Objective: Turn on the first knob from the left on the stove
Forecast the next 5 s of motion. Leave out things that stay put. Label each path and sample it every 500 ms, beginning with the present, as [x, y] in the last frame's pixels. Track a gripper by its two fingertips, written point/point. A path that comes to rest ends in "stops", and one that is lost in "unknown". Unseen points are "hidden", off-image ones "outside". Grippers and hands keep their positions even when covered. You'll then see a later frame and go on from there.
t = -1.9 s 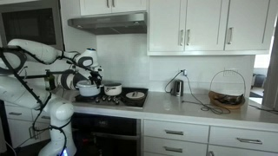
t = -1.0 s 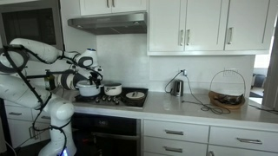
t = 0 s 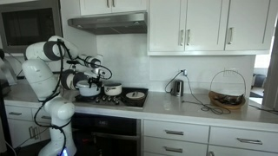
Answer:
gripper: [98, 91]/[91, 89] [98, 94]/[91, 93] [97, 94]/[89, 94] [97, 97]/[89, 96] [98, 97]/[90, 97] [100, 98]/[93, 98] [102, 99]/[95, 99] [102, 99]/[96, 99] [99, 99]/[97, 99] stops

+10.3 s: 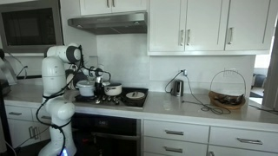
gripper: [97, 99]/[96, 99] [97, 99]/[96, 99] [96, 99]/[96, 99] [96, 99]/[96, 100] [94, 99]/[94, 99] [94, 97]/[94, 98] [96, 93]/[95, 94] [96, 88]/[94, 89] [96, 85]/[91, 86] [96, 82]/[88, 83] [97, 79]/[88, 80]

